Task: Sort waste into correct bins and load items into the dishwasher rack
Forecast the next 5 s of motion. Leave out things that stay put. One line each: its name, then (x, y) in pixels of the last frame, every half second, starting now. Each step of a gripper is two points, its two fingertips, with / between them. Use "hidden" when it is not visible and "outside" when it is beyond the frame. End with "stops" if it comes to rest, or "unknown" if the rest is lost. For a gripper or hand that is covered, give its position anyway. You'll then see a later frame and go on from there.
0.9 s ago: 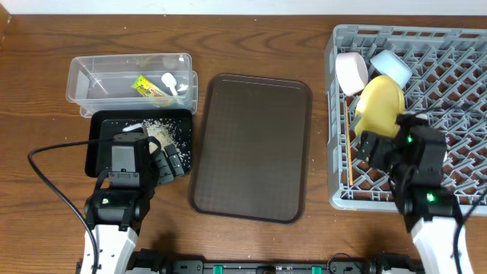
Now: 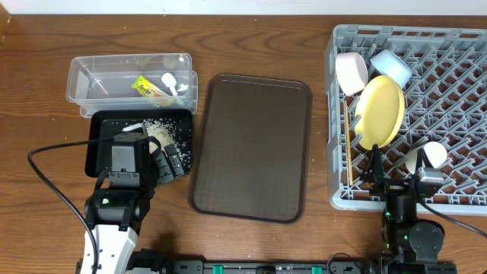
robot's left gripper: (139, 164)/(175, 152) (139, 164)/(175, 152) (139, 164)/(175, 152) (139, 164)/(175, 152) (137, 165)/(174, 153) (131, 156)/(168, 147) (126, 153)/(167, 149) (133, 156)/(174, 155) stops
robot's right gripper: (375, 145)/(418, 149) (365, 153)/(405, 157) stops

